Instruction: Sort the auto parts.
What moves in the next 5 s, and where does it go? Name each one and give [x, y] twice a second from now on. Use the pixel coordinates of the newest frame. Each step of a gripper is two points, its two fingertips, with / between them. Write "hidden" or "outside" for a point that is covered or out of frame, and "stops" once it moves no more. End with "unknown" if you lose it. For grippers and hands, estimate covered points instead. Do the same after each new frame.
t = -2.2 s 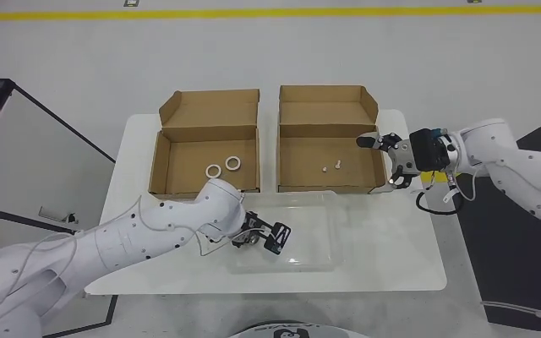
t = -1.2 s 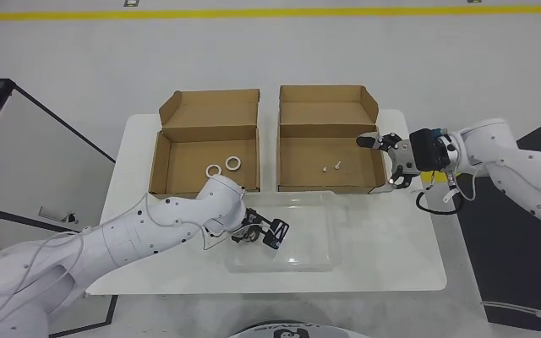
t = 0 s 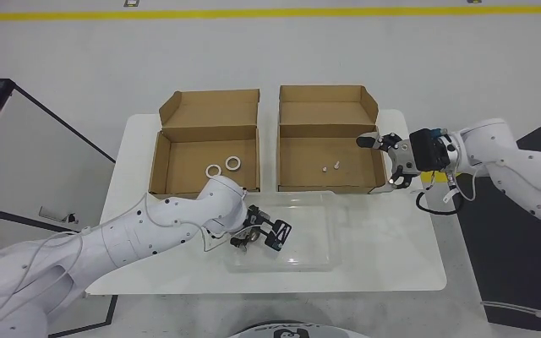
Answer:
round metal flange: [252, 235] [252, 235] [252, 235] [252, 234] [251, 233] [259, 228] [265, 217] [267, 205] [261, 196] [250, 189] [213, 170]
robot's left gripper: [264, 212]/[240, 254] [263, 213]/[238, 256] [258, 225]/[247, 246] [255, 223]/[245, 242] [253, 229]/[247, 239] [258, 224]/[254, 232] [278, 207]/[275, 217] [284, 192]/[283, 206] [259, 186]/[260, 202] [252, 172]/[255, 188] [204, 162]/[207, 183]

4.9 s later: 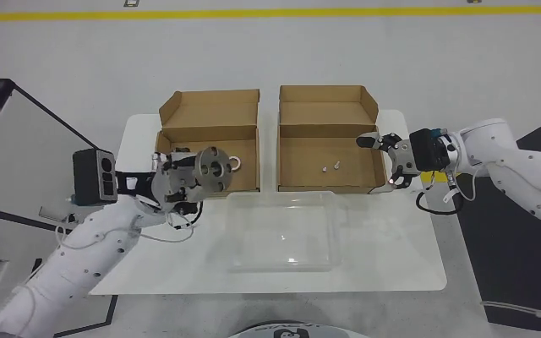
round metal flange: [214, 170] [209, 169] [205, 169] [197, 168] [184, 166] [180, 169] [186, 189] [157, 200] [159, 191] [188, 165] [229, 141]
robot's left gripper: [209, 159]/[212, 179] [163, 151]/[166, 176] [152, 147]/[155, 172] [189, 157]/[193, 179] [145, 152]/[148, 178] [180, 159]/[185, 182] [191, 182]/[195, 206] [143, 182]/[146, 212] [148, 183]/[152, 211] [166, 169]/[172, 195] [271, 143]/[278, 158]

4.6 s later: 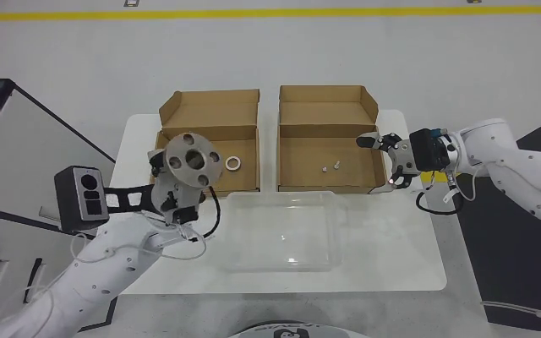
round metal flange: [194, 160] [238, 137] [267, 118] [233, 125] [199, 160] [190, 168] [186, 170] [188, 172] [188, 172] [188, 172] hidden
robot's left gripper: [186, 151]/[193, 174] [274, 140]/[281, 154] [261, 109]/[268, 119] [234, 120]/[240, 129] [206, 146]/[211, 154] [196, 157]/[200, 165] [187, 158]/[191, 165] [188, 165]/[191, 172] [186, 162]/[192, 177] [185, 132]/[205, 177] [211, 117]/[238, 172]

